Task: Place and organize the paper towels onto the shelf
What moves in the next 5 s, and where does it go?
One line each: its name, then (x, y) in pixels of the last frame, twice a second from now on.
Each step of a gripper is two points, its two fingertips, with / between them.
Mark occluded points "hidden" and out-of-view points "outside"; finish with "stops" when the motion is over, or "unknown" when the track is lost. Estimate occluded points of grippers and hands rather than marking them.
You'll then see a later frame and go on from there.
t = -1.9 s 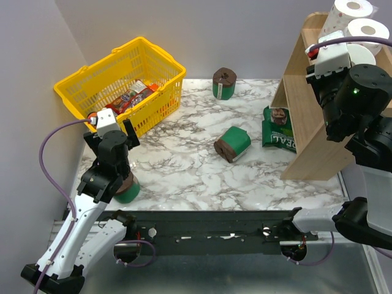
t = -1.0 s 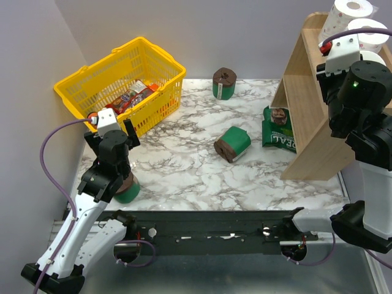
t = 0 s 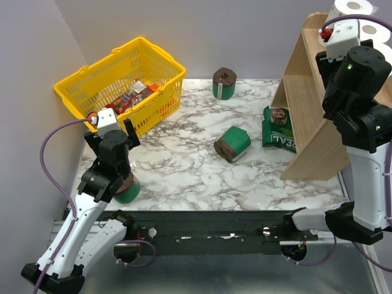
robot's right gripper: (341, 66)/(367, 61) (341, 62)/(375, 55) (358, 51)/outside (351, 56)/(379, 50) (344, 55)/(372, 47) (316, 53)/(346, 42) (237, 103)/(256, 91) (218, 142)/(230, 131) (216, 150)/(225, 143) (218, 149)/(226, 142) (221, 148)/(230, 143)

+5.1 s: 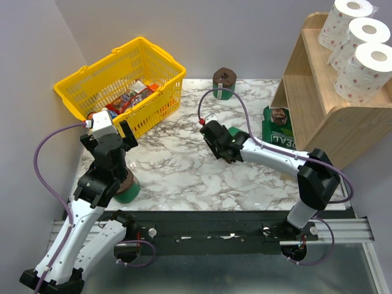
green and brown wrapped roll: (232, 145) (232, 145) (232, 145) (231, 145) (225, 148) (216, 156) (215, 157) (215, 157) (217, 155) (227, 141) (276, 88)
robot's right gripper: (219, 151)/(227, 145) (200, 169)/(208, 163) (233, 139)/(236, 138) (231, 142)/(234, 141) (215, 154)/(218, 153) (202, 162)/(207, 159) (197, 155)/(208, 147) (202, 157)/(214, 149) (205, 156)/(214, 150) (217, 149)/(222, 144) (264, 86)/(271, 81)

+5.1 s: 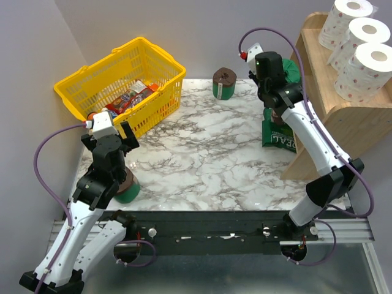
green and brown wrapped roll: (287, 76) (299, 72) (301, 71) (301, 72) (300, 73) (299, 74) (299, 75) (302, 75) (307, 76) stops
robot's right gripper: (270, 82)/(277, 77) (281, 77)/(288, 72) (283, 75)/(291, 71) (285, 73)/(297, 67) (280, 73)/(292, 65) (286, 70)/(298, 61) (275, 67)/(284, 61) (289, 73)/(295, 69) (292, 77)/(297, 74) (273, 78)/(281, 73) (226, 74)/(237, 67)

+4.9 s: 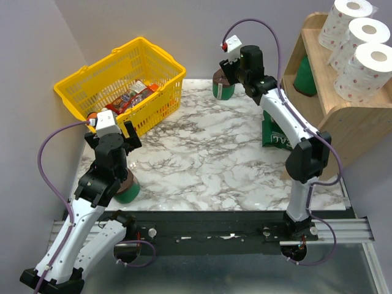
robot's right gripper: (229, 73)/(242, 65) (223, 75)/(232, 71) (222, 80)/(230, 76) (219, 100)/(227, 96) (216, 81)/(225, 77) (215, 82)/(226, 80) (212, 78)/(222, 79) (216, 86)/(225, 90) (218, 93)/(227, 98) (223, 76)/(229, 84) (226, 82)/(230, 89)

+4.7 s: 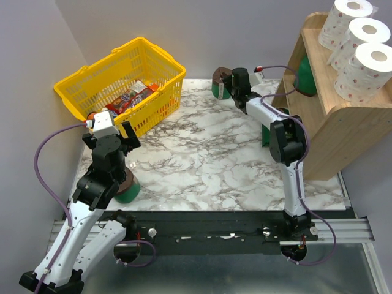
green and brown wrapped roll: (223, 84) (223, 84) (222, 83) (218, 110) (214, 125) (211, 131) (208, 137) (204, 143) (190, 159) (183, 167) (183, 167)
robot's left gripper: (106, 136)/(130, 129) (106, 136)/(131, 129) (106, 136)/(131, 129) (107, 136)/(131, 129) (107, 136)/(132, 129) (122, 135)/(147, 132) (120, 135)/(145, 133) (118, 136)/(143, 132) (111, 136)/(136, 131) (103, 140)/(128, 132) (103, 140)/(128, 132)
robot's right gripper: (225, 78)/(230, 86) (226, 83)/(228, 86) (227, 84)/(227, 84) (226, 101)/(226, 101) (206, 135)/(214, 132) (210, 127)/(223, 122) (206, 127)/(219, 121) (208, 136)/(214, 131) (186, 162)/(194, 154) (181, 171)/(190, 159) (171, 173)/(180, 161)

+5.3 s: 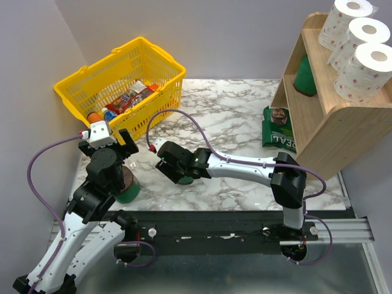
green and brown wrapped roll: (183, 167) (184, 166) (205, 144) (270, 92) (290, 91) (299, 94) (305, 96) (307, 96) (307, 98) (311, 99) (314, 99)
robot's right gripper: (171, 175)/(180, 163) (174, 172)/(180, 164) (197, 151)/(201, 144) (254, 99)/(262, 93) (274, 96)/(282, 91) (281, 100)/(289, 95) (287, 96)/(297, 91) (292, 95)/(306, 87) (285, 94)/(294, 88) (291, 99)/(297, 95) (291, 101)/(297, 98)

